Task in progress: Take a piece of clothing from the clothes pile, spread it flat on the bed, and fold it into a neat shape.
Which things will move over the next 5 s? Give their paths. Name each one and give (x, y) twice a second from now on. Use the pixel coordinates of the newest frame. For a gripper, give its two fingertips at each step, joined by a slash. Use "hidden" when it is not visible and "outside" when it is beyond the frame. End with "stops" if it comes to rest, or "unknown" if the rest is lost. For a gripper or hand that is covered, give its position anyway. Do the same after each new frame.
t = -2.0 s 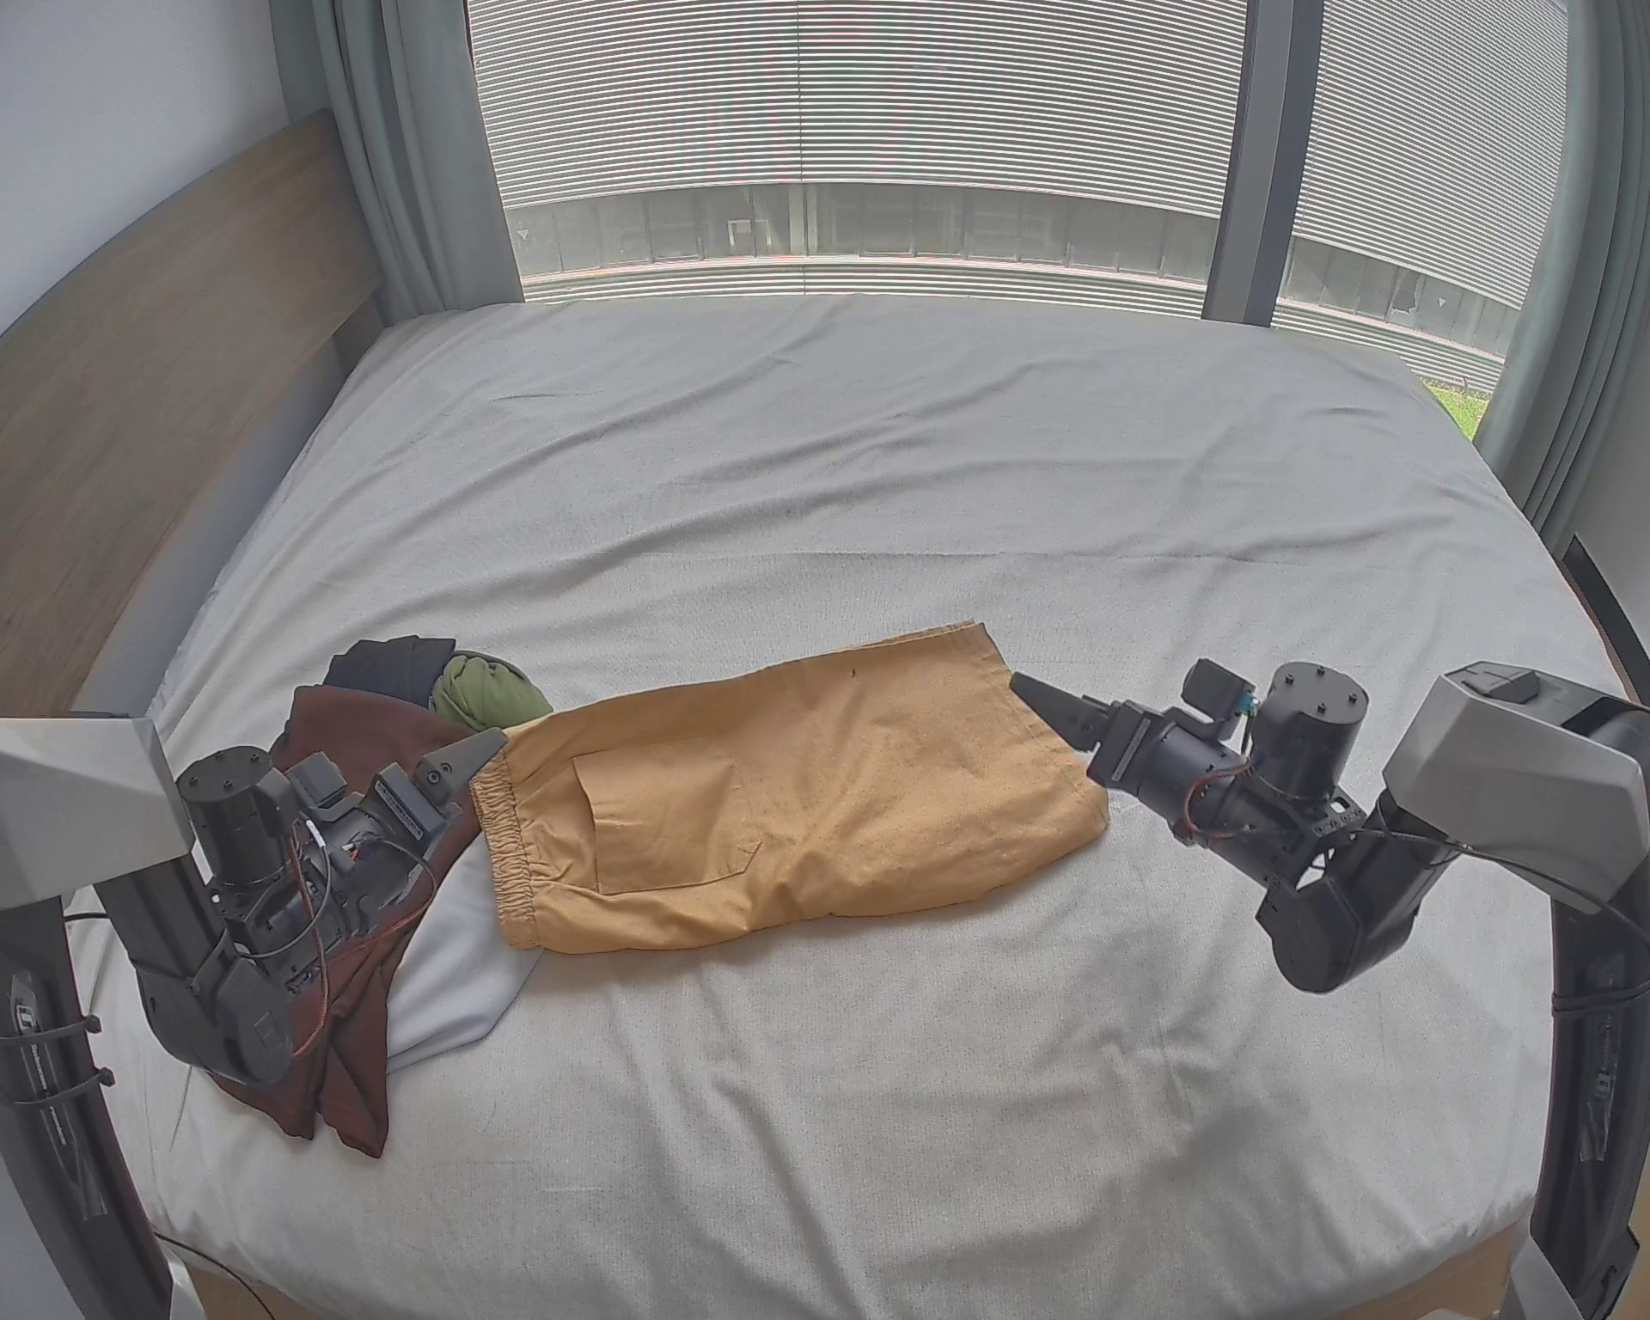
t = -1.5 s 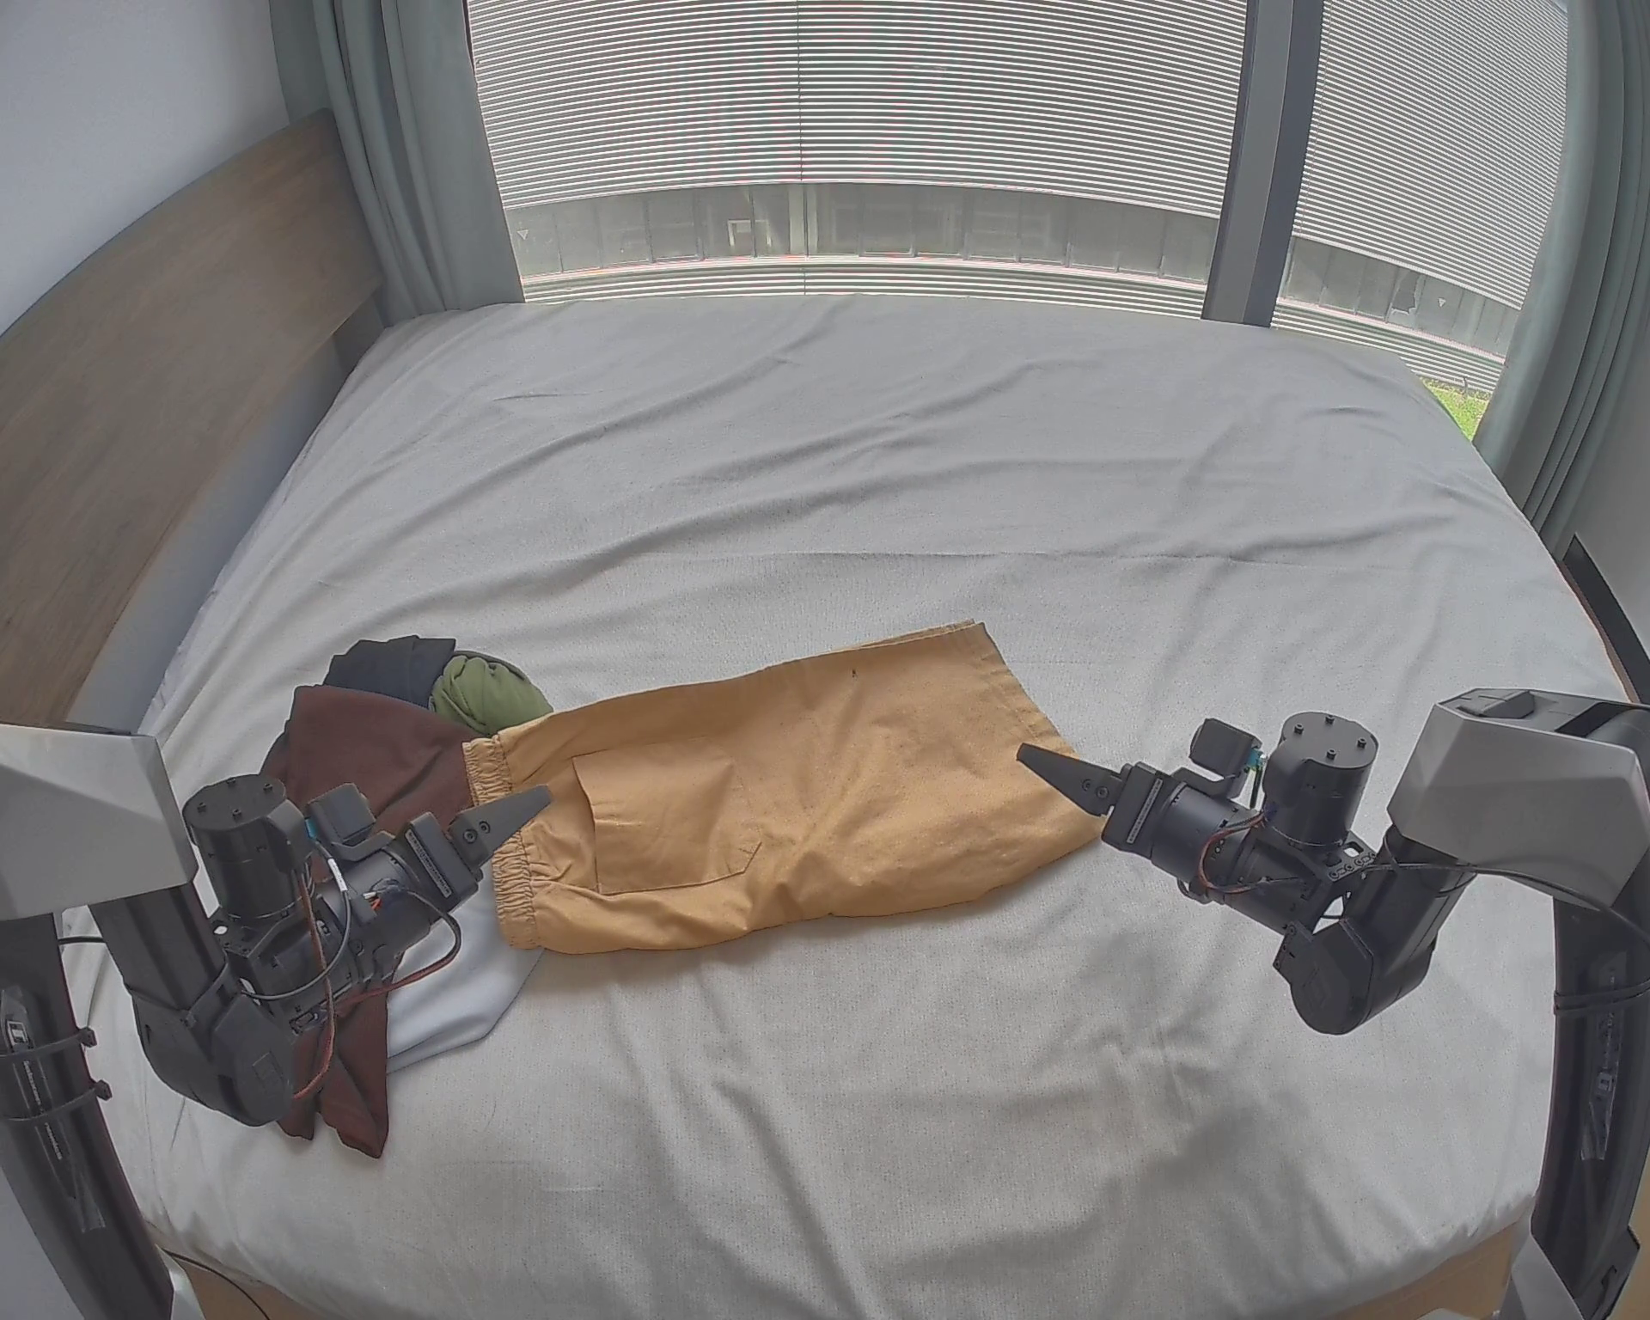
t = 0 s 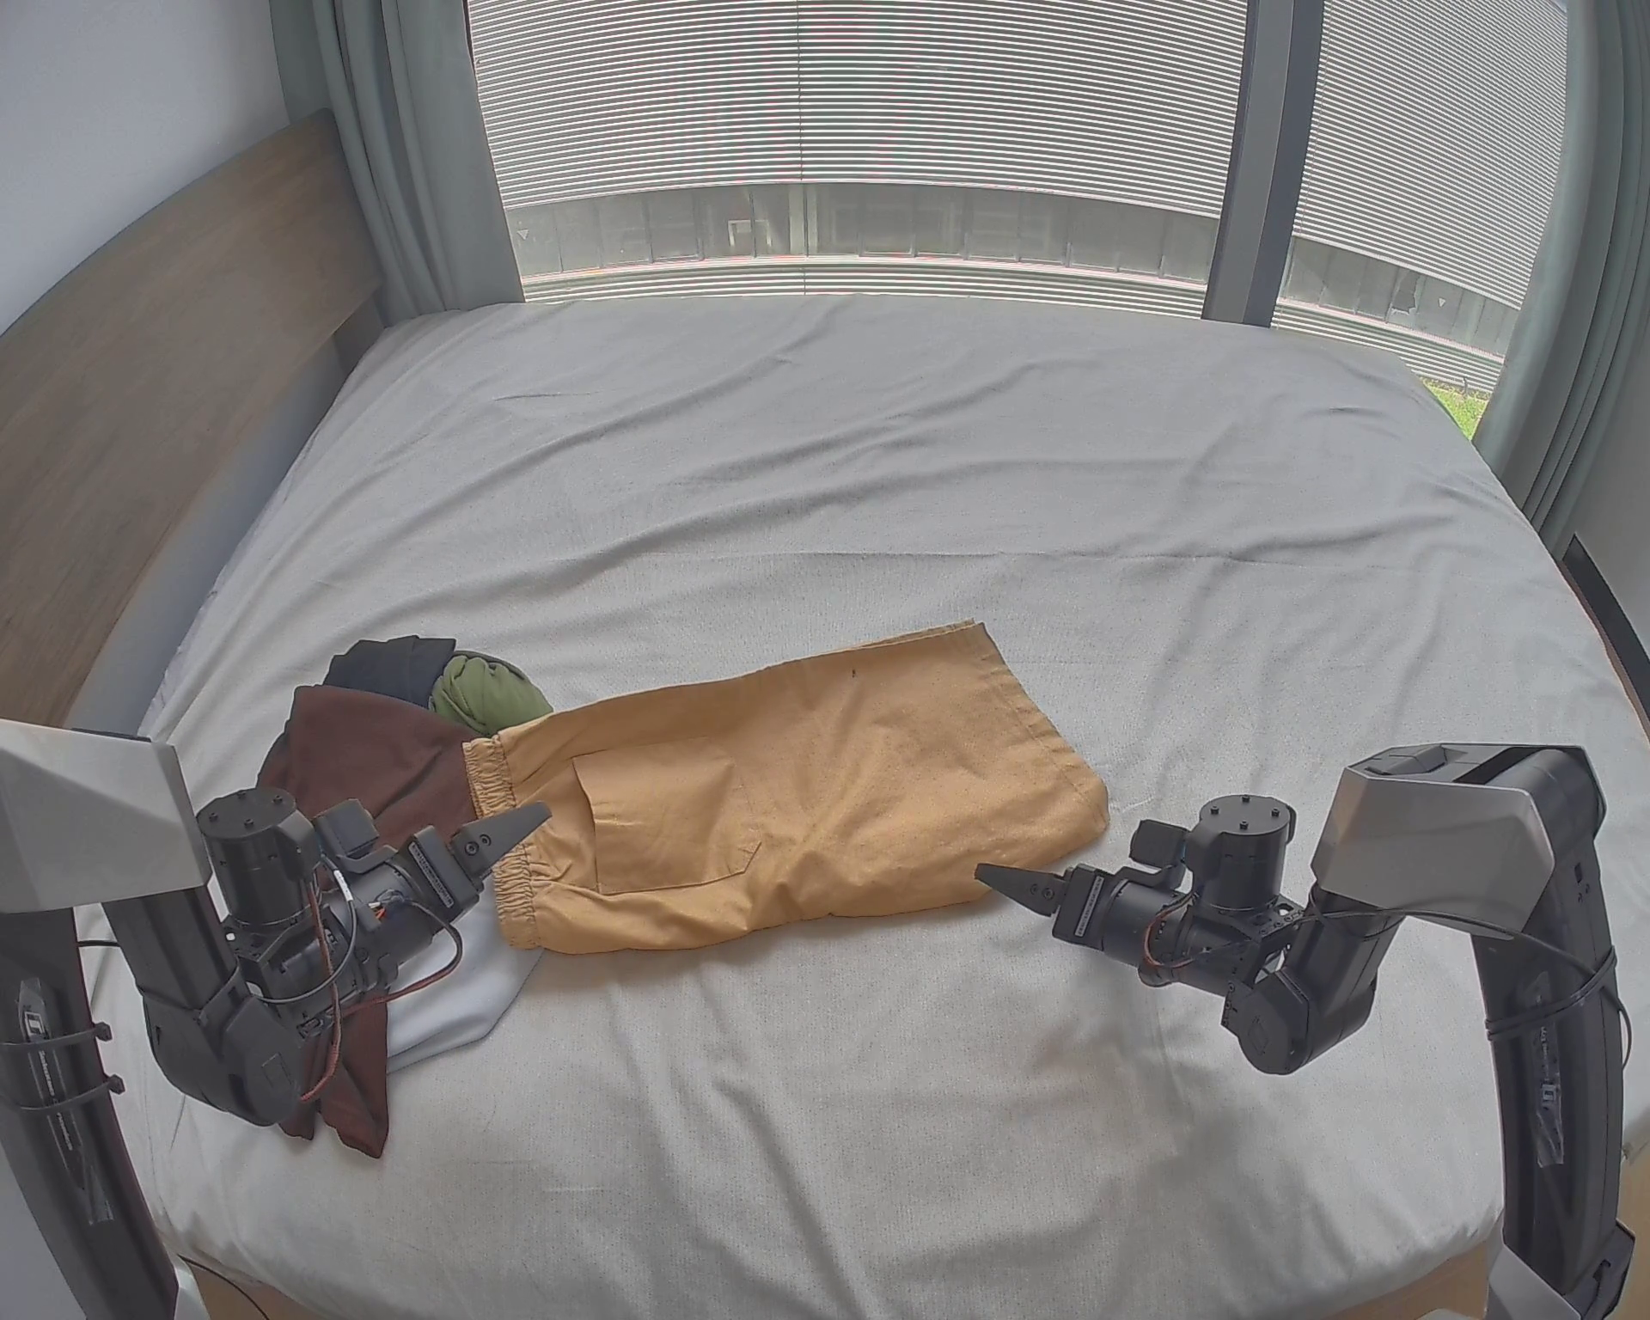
tan shorts: (789, 802) (789, 802) (789, 802) (789, 802) (792, 805) (821, 837) (866, 888) (906, 932) (922, 952) stops
robot's left gripper: (485, 862)/(541, 810) (480, 860)/(536, 808) (478, 859)/(534, 806) (479, 859)/(534, 806) (480, 860)/(535, 807) (475, 855)/(529, 801) (473, 854)/(526, 800) (472, 852)/(526, 798) (475, 854)/(528, 799) (478, 858)/(533, 805) (502, 889)/(559, 838)
robot's right gripper: (984, 863)/(1050, 885) (959, 866)/(1026, 886) (932, 830)/(999, 849) (916, 812)/(984, 830) (945, 826)/(950, 828) (975, 854)/(979, 855) (1029, 951)/(1033, 951) (1089, 1003)/(1093, 1004) (1093, 1030)/(1097, 1030) (1067, 1060)/(1129, 1059) (1058, 1146)/(1139, 1128)

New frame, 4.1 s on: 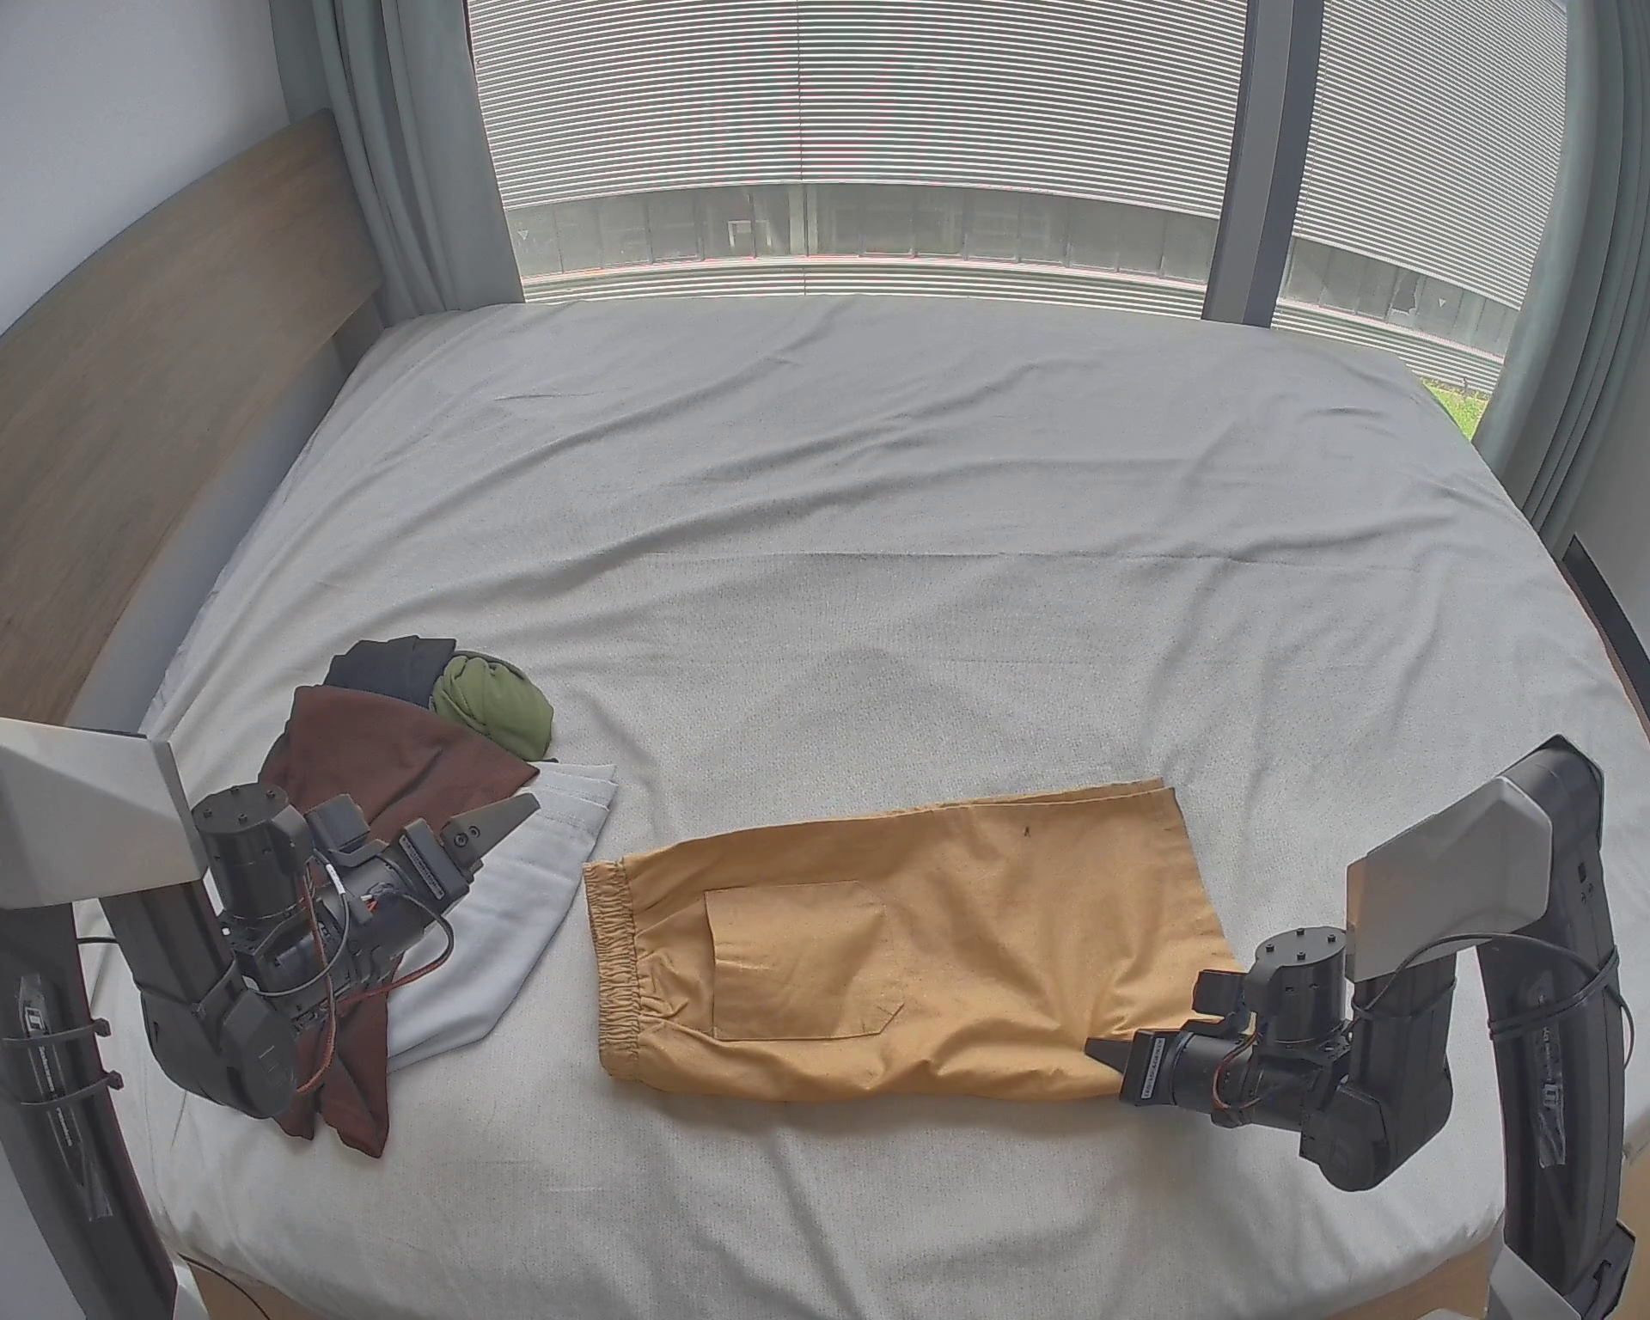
tan shorts: (925, 956) (927, 958) (928, 959) (928, 959) (928, 959) (928, 959) (928, 959) (897, 966) (850, 974) (809, 977) (818, 975)
robot's left gripper: (476, 856)/(530, 802) (479, 860)/(533, 806) (513, 903)/(572, 854) (567, 977)/(638, 934) (614, 978)/(689, 940) (632, 963)/(706, 924) (651, 953)/(686, 932) (640, 947)/(649, 941) (580, 954)/(587, 948) (517, 942)/(524, 936) (554, 910)/(561, 904)
robot's right gripper: (1092, 1040)/(1096, 1040) (1064, 1073)/(1142, 1070) (1055, 1140)/(1135, 1119) (1021, 973)/(1093, 962) (1023, 961)/(1093, 950) (1021, 965)/(1091, 953) (1018, 967)/(1089, 955) (1018, 968)/(1089, 955) (1015, 973)/(1087, 960) (1015, 973)/(1087, 960) (1023, 961)/(1094, 949)

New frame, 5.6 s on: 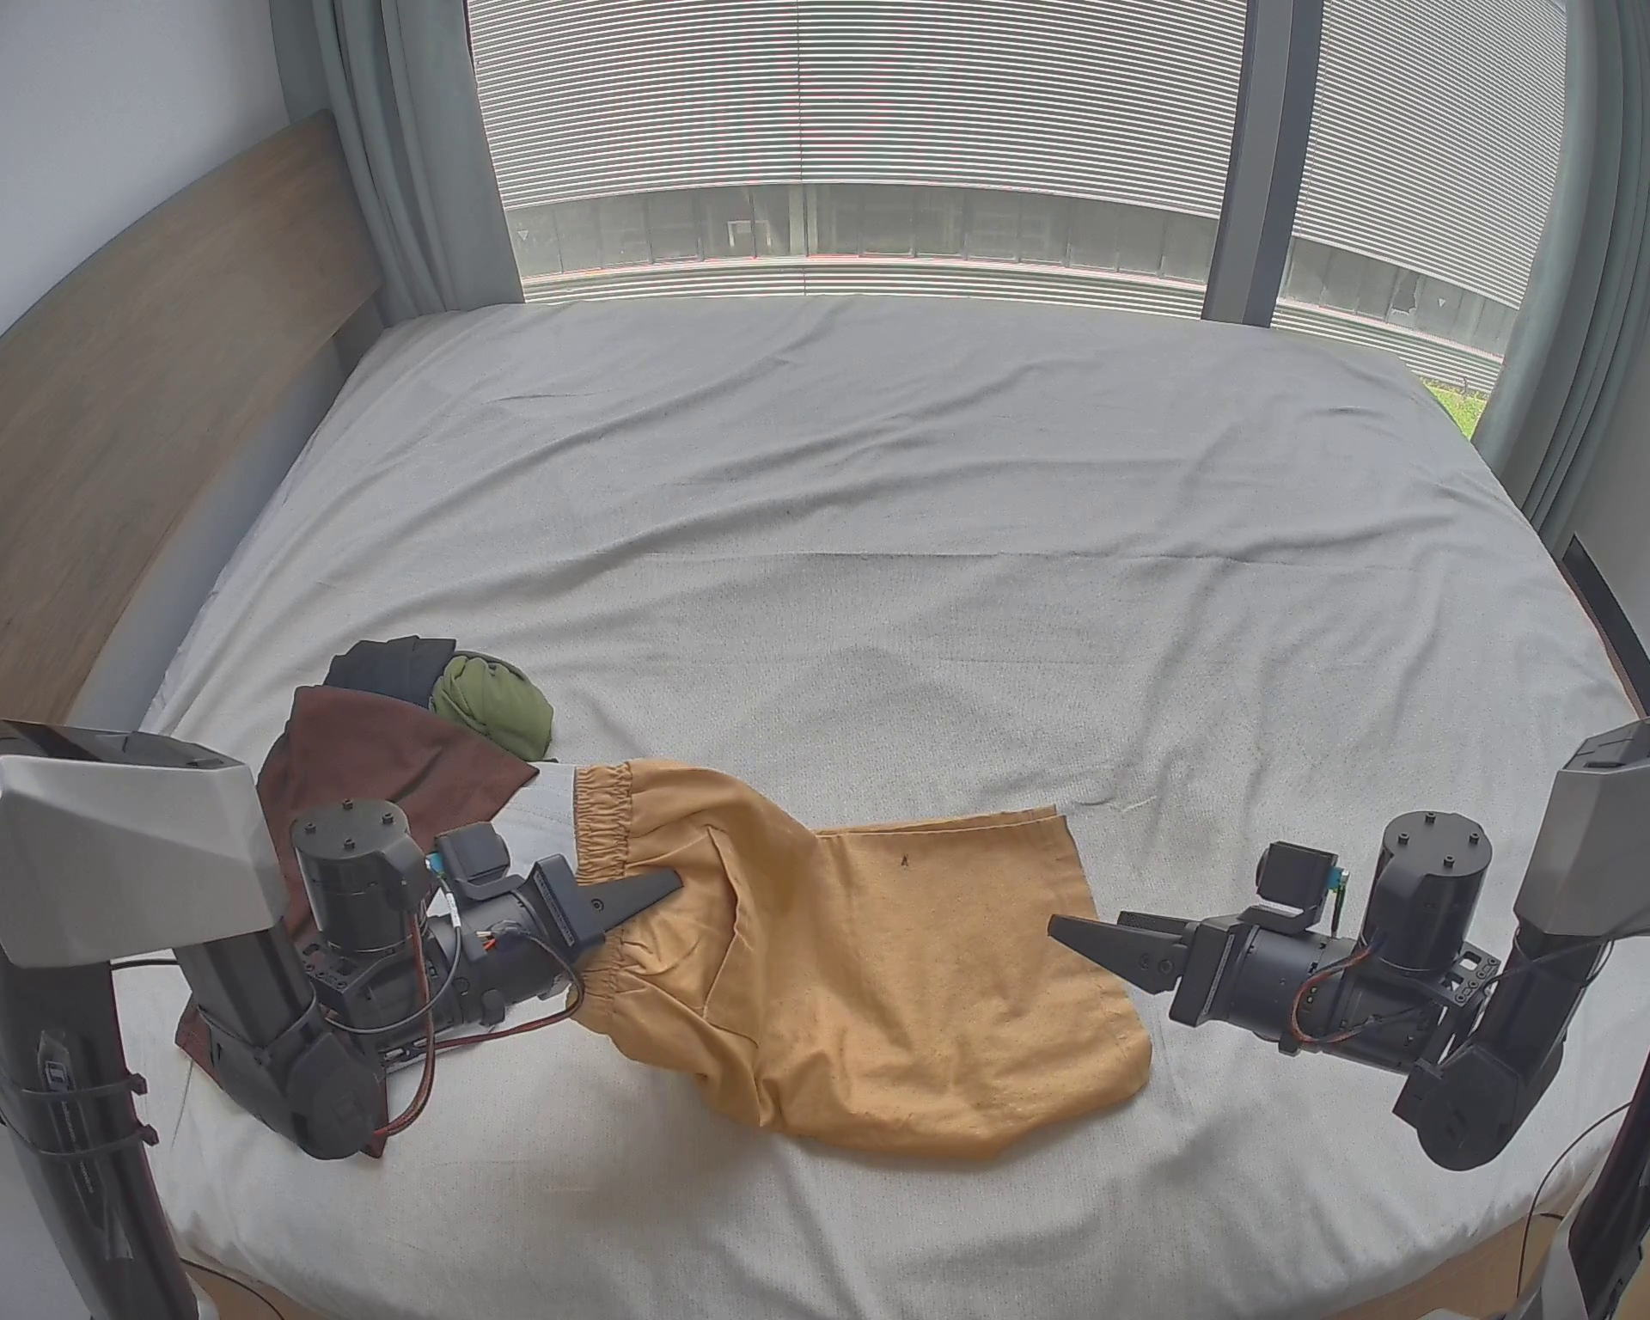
tan shorts: (861, 964) (897, 956) (934, 969) (951, 969) (962, 975) stops
robot's left gripper: (666, 886)/(673, 878) (755, 862)/(762, 854) (854, 887)/(862, 880) (928, 894)/(936, 887) (976, 906)/(985, 900) (954, 898)/(1004, 855) (916, 904)/(980, 849) (745, 907)/(815, 863) (571, 904)/(647, 902) (517, 941)/(593, 954) (520, 953)/(595, 964)
robot's right gripper: (1057, 917)/(1125, 912) (1121, 847)/(1183, 855) (1170, 799)/(1226, 814) (1173, 795)/(1229, 811) (1172, 797)/(1228, 813) (1173, 795)/(1228, 812) (1172, 801)/(1228, 817) (1156, 836)/(1214, 851) (1116, 894)/(1179, 899) (1131, 965)/(1197, 973) (1089, 1031)/(1158, 1034)

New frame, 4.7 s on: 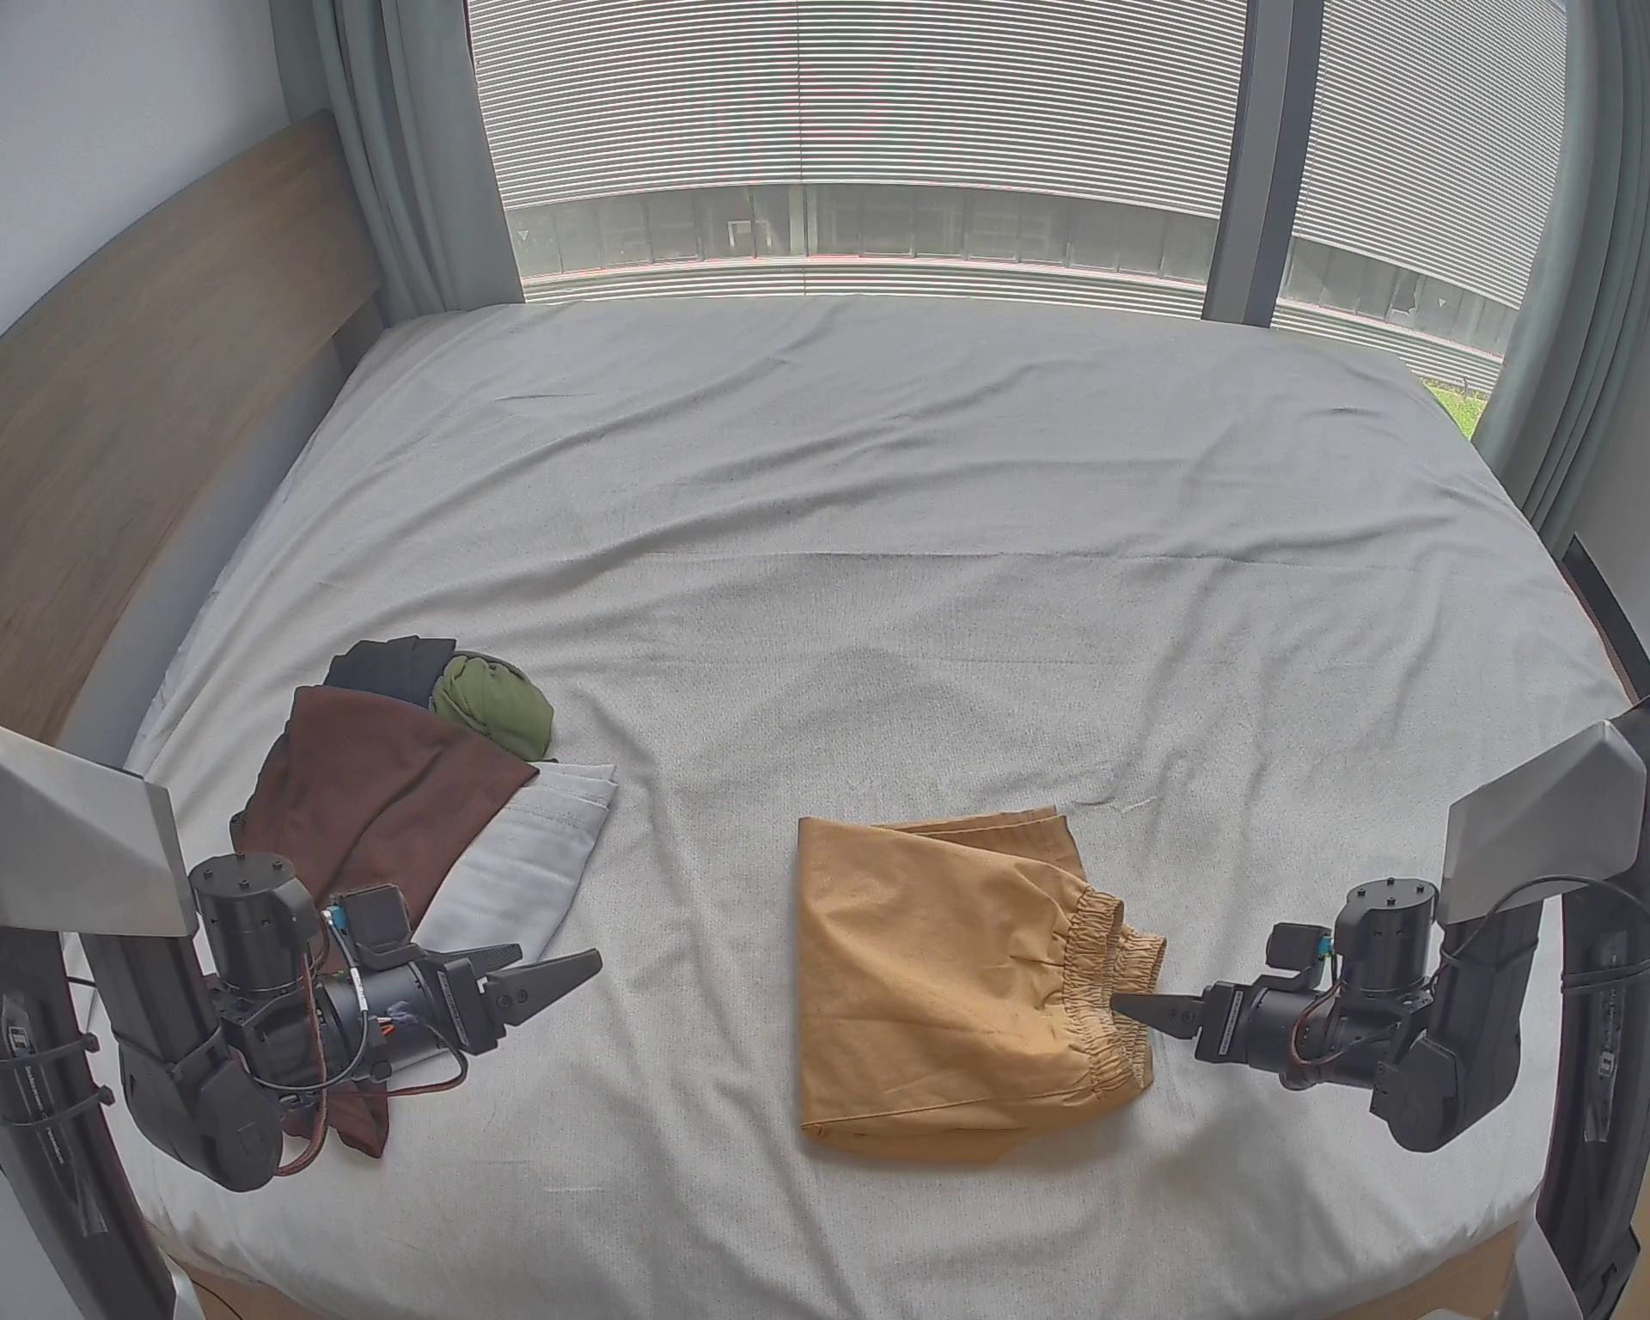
tan shorts: (964, 985) (964, 985) (963, 985) (962, 985) (958, 983) (979, 927) (987, 816) (979, 725) (968, 688) (959, 711) (951, 737)
robot's right gripper: (1117, 993)/(1185, 999) (1070, 1042)/(1142, 1045) (1027, 1053)/(1099, 1059) (1021, 1046)/(1089, 1050) (1030, 1059)/(1049, 1060) (1034, 924)/(1049, 927) (1039, 744)/(1051, 748) (1021, 638)/(1033, 647) (1008, 610)/(1021, 619) (981, 576)/(994, 586) (991, 674)/(1004, 682)

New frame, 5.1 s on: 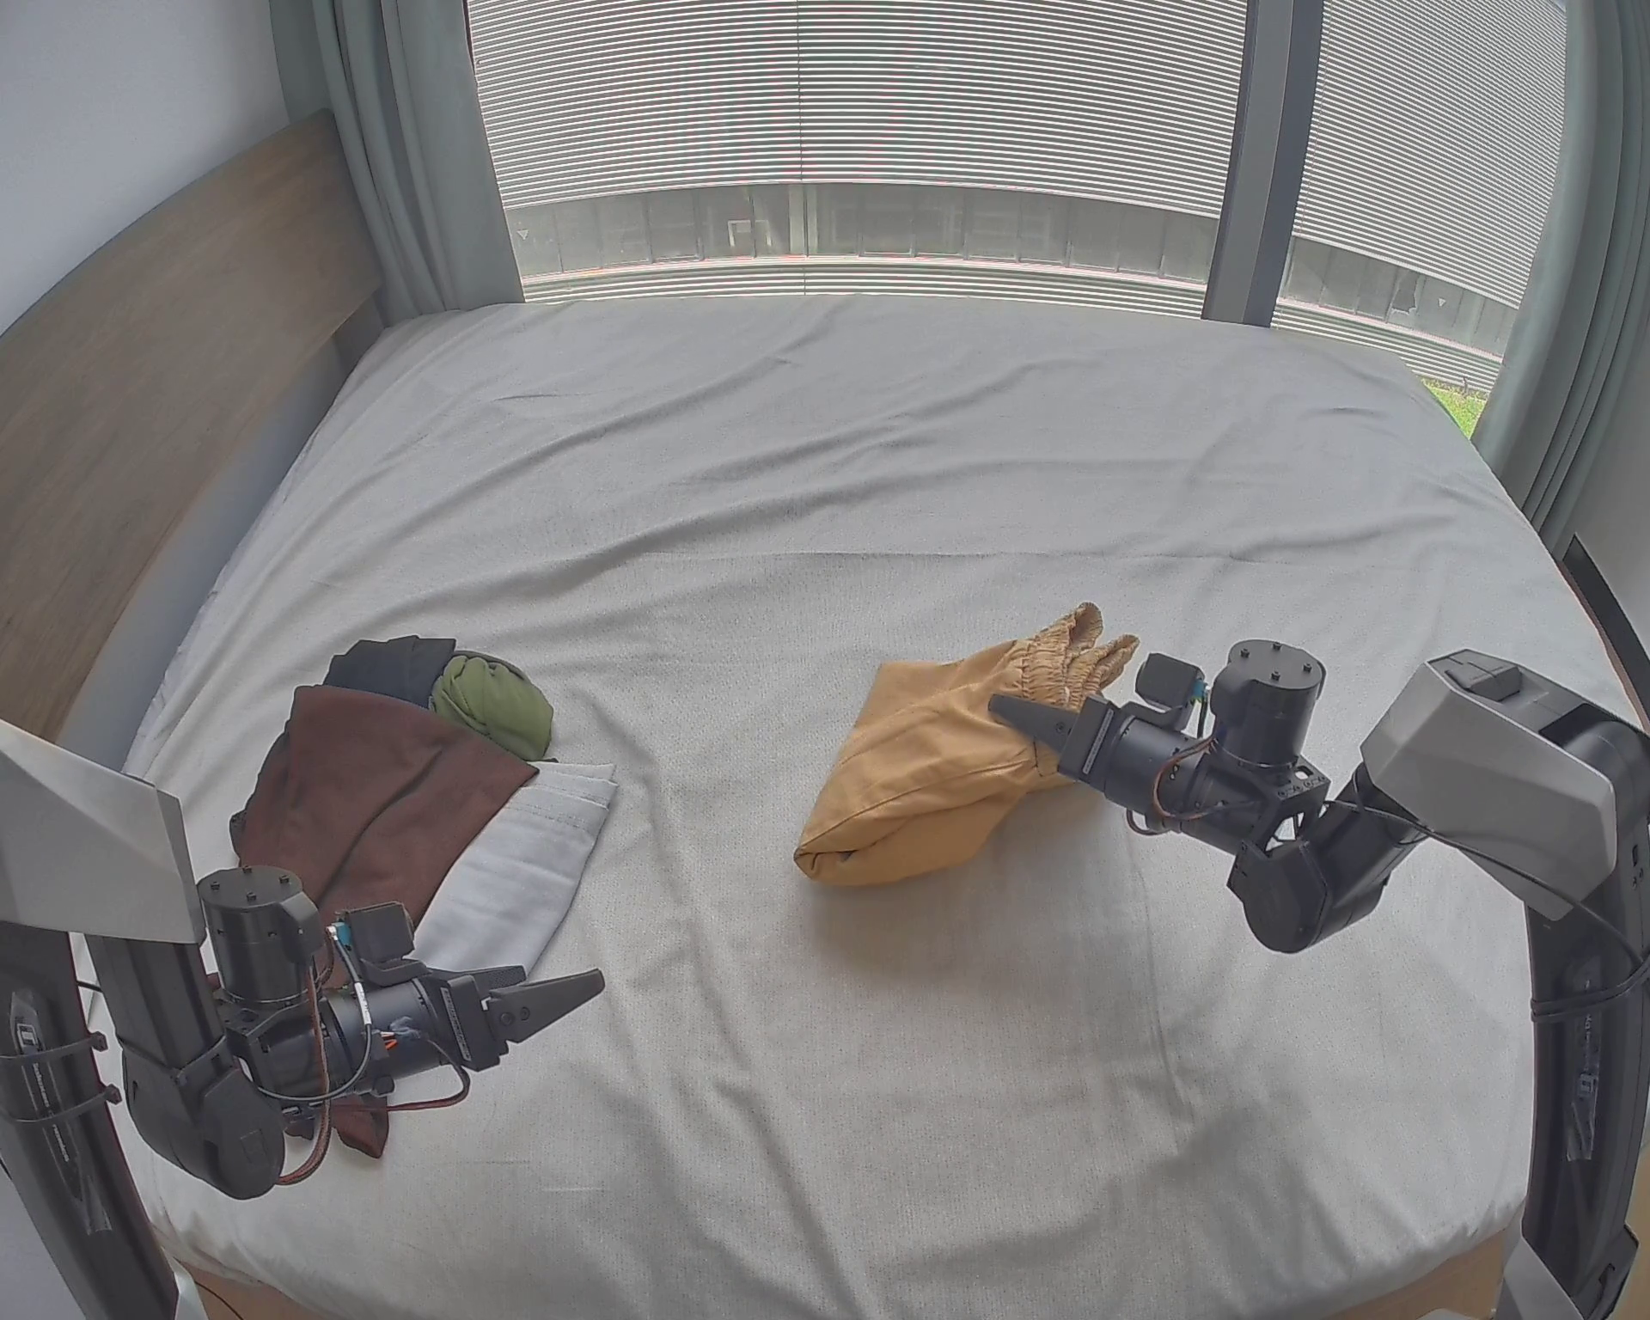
tan shorts: (957, 750) (980, 800) (992, 825) stops
robot's left gripper: (522, 969)/(596, 979) (523, 972)/(597, 982) (523, 974)/(598, 983) (523, 972)/(598, 981) (523, 968)/(597, 978) (517, 963)/(591, 972) (513, 926)/(582, 924) (456, 801)/(489, 795) (356, 875)/(329, 926) (215, 1098)/(171, 1254) (86, 1065)/(157, 1214)
robot's right gripper: (997, 695)/(1010, 703) (1056, 823)/(1069, 828) (1062, 883)/(1080, 888) (1141, 760)/(1193, 784) (1056, 736)/(1112, 752) (1033, 819)/(1095, 830) (1073, 778)/(1136, 791) (1242, 620)/(1297, 636) (1537, 712)/(1541, 695) outside (1599, 1059)/outside

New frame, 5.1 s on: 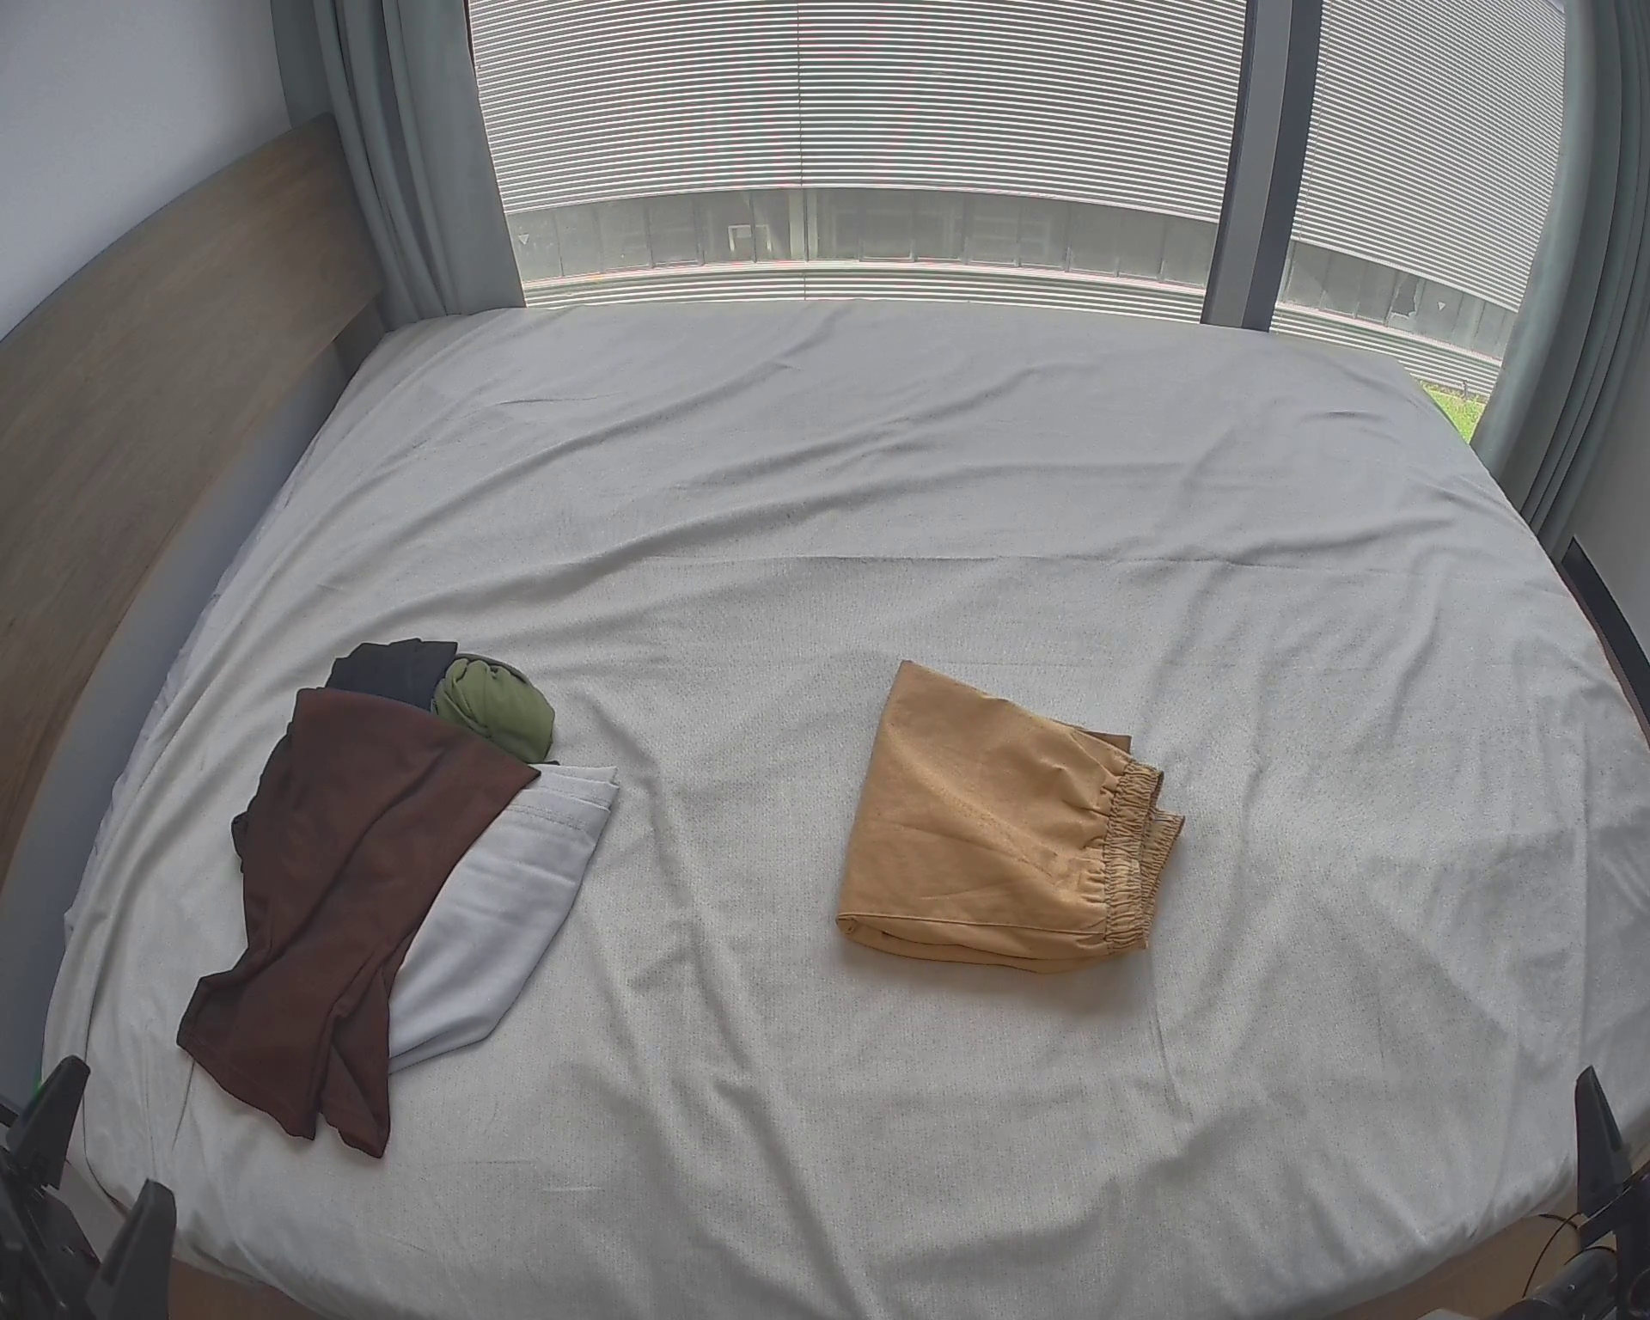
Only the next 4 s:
robot's left gripper: (79, 1060)/(156, 1187) (72, 1092)/(197, 1172) stops
robot's right gripper: (1592, 1063)/outside (1588, 1069)/outside (1596, 1061)/outside (1592, 1065)/outside (1585, 1071)/outside (1581, 1074)/outside (1579, 1077)/outside (1563, 1094)/(1646, 1039) (1562, 1094)/(1645, 1040)

